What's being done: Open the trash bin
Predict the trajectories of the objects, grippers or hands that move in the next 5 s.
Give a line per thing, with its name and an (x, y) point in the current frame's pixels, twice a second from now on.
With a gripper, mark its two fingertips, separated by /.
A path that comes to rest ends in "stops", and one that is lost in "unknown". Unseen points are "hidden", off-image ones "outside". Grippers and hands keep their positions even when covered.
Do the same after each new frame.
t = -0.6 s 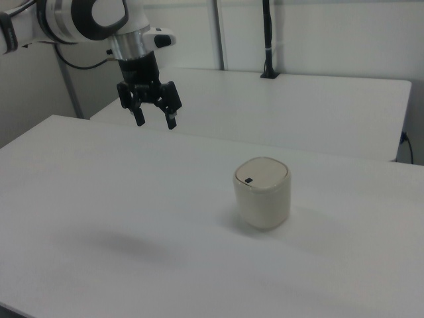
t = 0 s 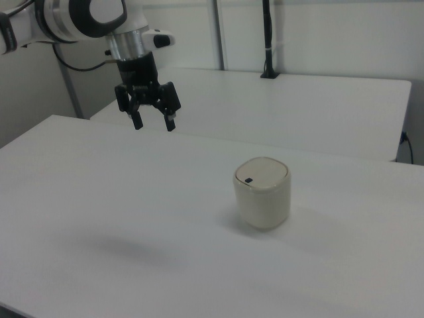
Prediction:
cream trash bin lid: (262, 172) (262, 172) (262, 172) (262, 172) (262, 172) (262, 171) (262, 170) (263, 167) (267, 159) (271, 151) (272, 148)
gripper: (172, 130)/(142, 128) (168, 126)/(142, 124) (157, 128)/(156, 128) (184, 129)/(184, 129) (223, 154)/(222, 154) (242, 167)/(241, 167) (255, 172)/(255, 172) (250, 163)/(250, 163) (210, 145)/(209, 145) (155, 126)/(155, 126) (149, 133)/(146, 133)

